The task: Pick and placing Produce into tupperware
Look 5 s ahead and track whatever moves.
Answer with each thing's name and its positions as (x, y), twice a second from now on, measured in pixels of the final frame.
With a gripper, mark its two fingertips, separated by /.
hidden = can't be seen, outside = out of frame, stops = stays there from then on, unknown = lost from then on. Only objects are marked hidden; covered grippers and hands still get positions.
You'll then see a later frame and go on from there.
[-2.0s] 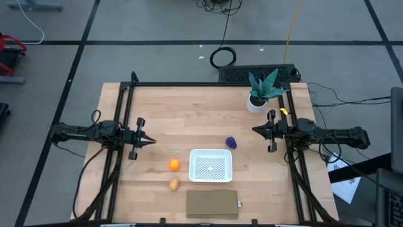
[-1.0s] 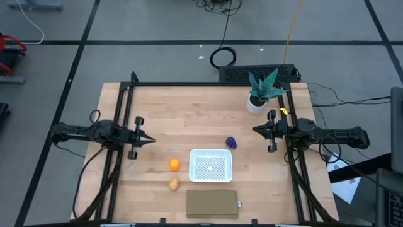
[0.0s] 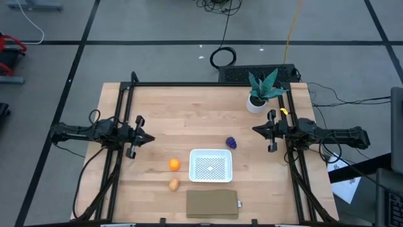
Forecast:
robot's left gripper: (155, 138)/(155, 139) (158, 136)/(158, 137) (157, 137)/(157, 138) (160, 137)/(160, 137) (162, 138)/(162, 138) (167, 138)/(167, 138) (171, 132)/(171, 133) (169, 132)/(169, 132) (166, 142)/(166, 142) (166, 140)/(166, 141) (165, 140)/(165, 146)

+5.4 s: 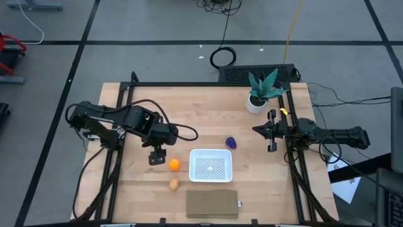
robot's left gripper: (164, 139)/(165, 153) (165, 134)/(166, 152) (169, 138)/(168, 155) (173, 145)/(171, 161) (175, 150)/(173, 166) (176, 154)/(174, 169) (177, 155)/(175, 170) (177, 155)/(175, 169) (178, 154)/(175, 169) stops

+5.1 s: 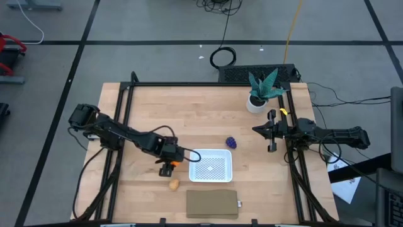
orange: (176, 161) (180, 161) (182, 156) (185, 154) (195, 153) (205, 155) (204, 159) stops
robot's left gripper: (178, 155)/(176, 166) (185, 154)/(181, 165) (185, 148)/(183, 160) (188, 148)/(187, 159) (199, 147)/(197, 158) (207, 149)/(204, 160) (208, 156)/(201, 166) stops

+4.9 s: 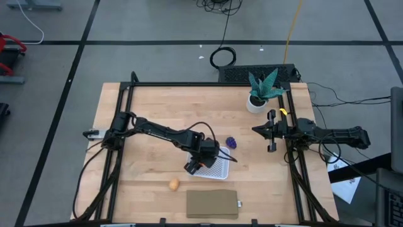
white plastic basket: (208, 161) (208, 160) (205, 159) (201, 157) stops
robot's left gripper: (209, 157)/(203, 165) (212, 154)/(206, 163) (210, 155)/(204, 164) (211, 156)/(203, 167) (213, 151)/(205, 163) (199, 150)/(198, 150) (186, 148)/(186, 148) (175, 145)/(175, 145) (171, 141)/(171, 141) stops
robot's right gripper: (252, 129)/(252, 129) (252, 129)/(252, 129) (252, 129)/(252, 129) (252, 129)/(252, 129) (252, 129)/(252, 129) (252, 129)/(252, 129) (251, 129)/(251, 129) (251, 130)/(251, 130) (249, 131)/(249, 131) (249, 128)/(249, 128) (243, 127)/(243, 127)

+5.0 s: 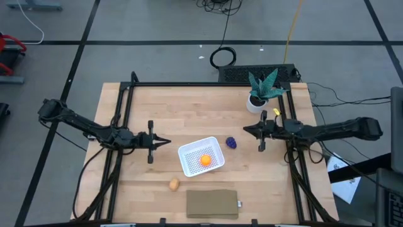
orange: (205, 160) (205, 160) (205, 160) (205, 160) (205, 160) (205, 160) (204, 164) (203, 169) (202, 170) (201, 173) (201, 173)
white plastic basket: (201, 157) (201, 157) (201, 157) (201, 157) (201, 157) (201, 157) (200, 160) (198, 165) (198, 166) stops
robot's right gripper: (243, 127)/(243, 127) (230, 127)/(230, 127) (213, 123)/(213, 123) (211, 124)/(211, 124) (210, 126)/(210, 126) (208, 132)/(208, 132) (208, 139)/(208, 139) (209, 148)/(209, 148) (209, 148)/(209, 148) (210, 153)/(210, 153) (212, 145)/(212, 145)

